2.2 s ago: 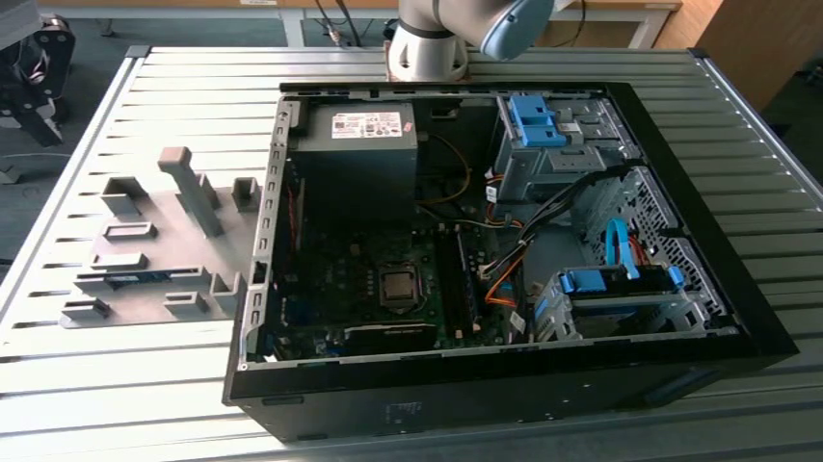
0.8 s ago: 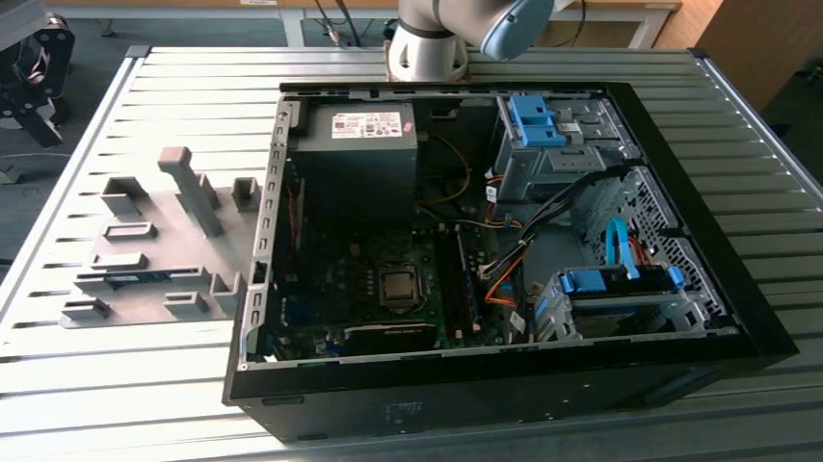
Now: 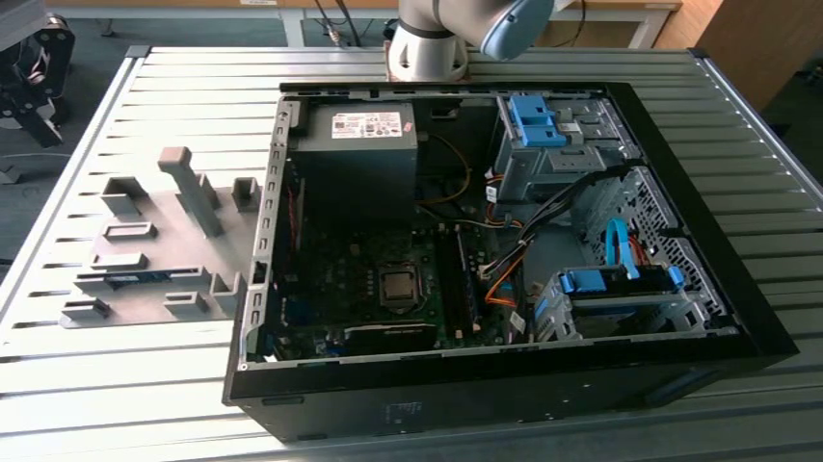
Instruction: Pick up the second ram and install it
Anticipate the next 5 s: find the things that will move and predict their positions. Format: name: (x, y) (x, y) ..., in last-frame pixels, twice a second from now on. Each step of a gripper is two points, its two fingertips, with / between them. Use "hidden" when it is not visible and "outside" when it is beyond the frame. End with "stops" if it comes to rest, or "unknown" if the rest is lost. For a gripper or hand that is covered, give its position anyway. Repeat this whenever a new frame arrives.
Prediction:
gripper: (56, 142)/(55, 142) (56, 142)/(55, 143) (55, 143)/(55, 144) (55, 144)/(54, 145) (55, 146)/(54, 146) (55, 148)/(54, 148) (55, 150)/(54, 151) (57, 155)/(56, 155) (60, 159)/(59, 160) stops

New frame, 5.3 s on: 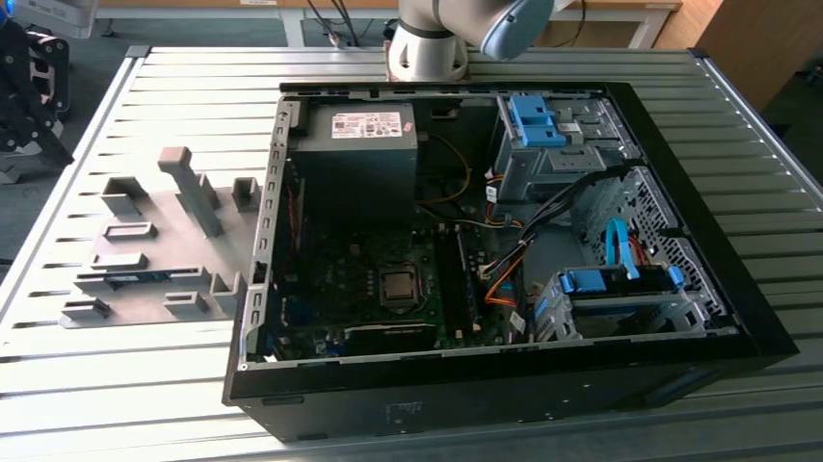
gripper: (63, 164)/(62, 164) (63, 164)/(62, 164) (64, 165)/(64, 165) (68, 169)/(67, 169) (72, 175)/(71, 176) (71, 180)/(70, 181) (78, 174)/(66, 190) (77, 180)/(67, 196) (73, 186)/(62, 202) (75, 192)/(65, 208) (78, 195)/(67, 217)

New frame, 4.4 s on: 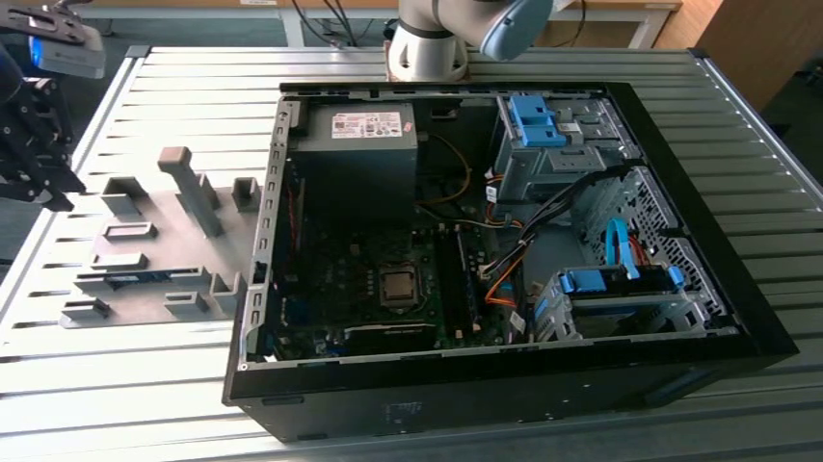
gripper: (74, 191)/(64, 207) (78, 194)/(66, 216) (81, 199)/(70, 221) (86, 205)/(76, 227) (90, 210)/(81, 231) (91, 211)/(81, 232) (93, 218)/(84, 240) (99, 223)/(90, 245) stops

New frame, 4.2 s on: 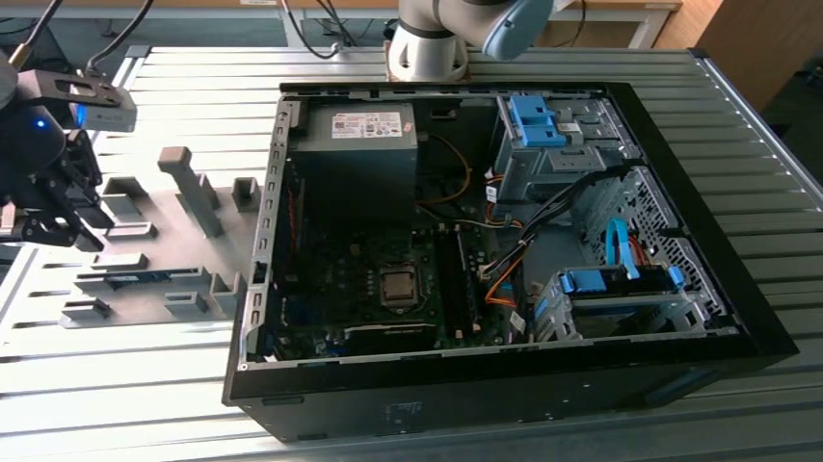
gripper: (102, 226)/(93, 248) (102, 227)/(93, 248) (102, 227)/(93, 249) (105, 231)/(96, 252) (108, 234)/(99, 255) (111, 237)/(102, 258) (115, 243)/(106, 264) (117, 247)/(108, 268) (117, 249)/(109, 269) (120, 254)/(112, 274) (124, 258)/(116, 278)

